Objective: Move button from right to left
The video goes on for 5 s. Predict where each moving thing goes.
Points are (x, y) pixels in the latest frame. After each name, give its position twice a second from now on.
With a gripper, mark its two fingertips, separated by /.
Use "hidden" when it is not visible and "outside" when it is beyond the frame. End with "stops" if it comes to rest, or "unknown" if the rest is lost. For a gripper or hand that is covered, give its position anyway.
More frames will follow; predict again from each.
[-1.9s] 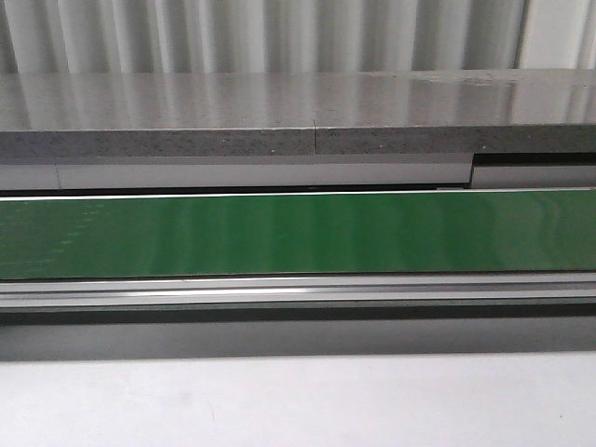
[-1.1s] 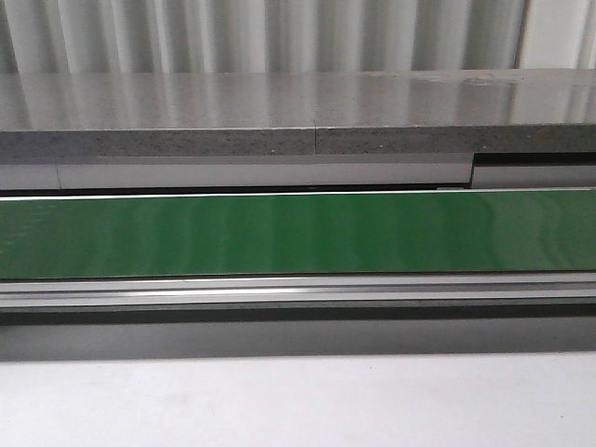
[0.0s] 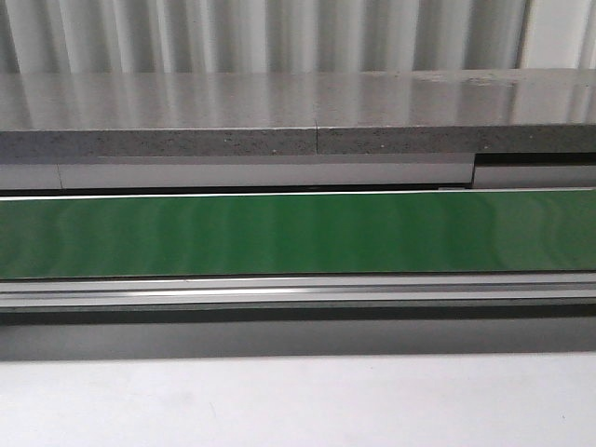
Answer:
yellow push button switch: hidden hidden hidden hidden hidden hidden hidden hidden (590, 187) (577, 192) (565, 198)

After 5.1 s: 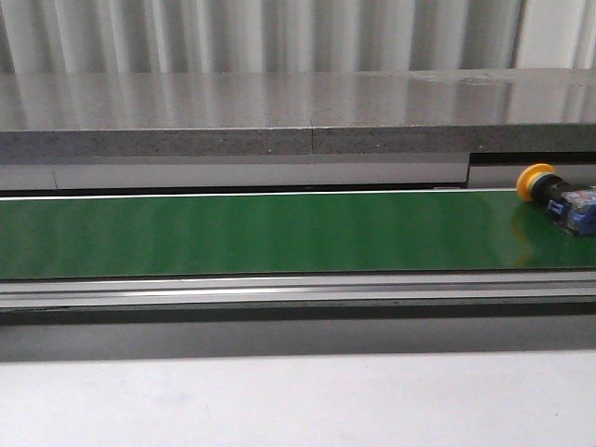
yellow push button switch: (562, 199) (531, 200) (501, 201) (469, 202) (438, 202) (407, 203) (377, 204) (346, 204) (311, 204) (288, 205) (262, 190)
robot's left gripper: outside outside outside outside outside outside outside outside/(78, 144) (224, 166)/(297, 161) (261, 224)/(327, 219) (270, 237)/(311, 235)

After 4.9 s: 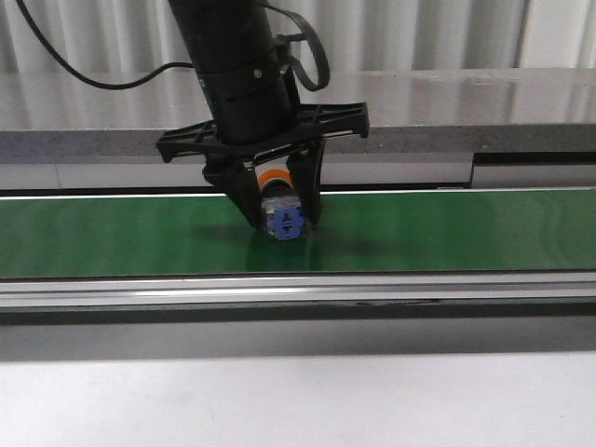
yellow push button switch: (280, 205) (191, 130) (4, 108) hidden hidden hidden hidden hidden hidden hidden hidden
robot's left gripper: (272, 240)/(313, 238) (173, 161)/(214, 164) outside/(28, 137) outside outside outside outside outside outside outside outside

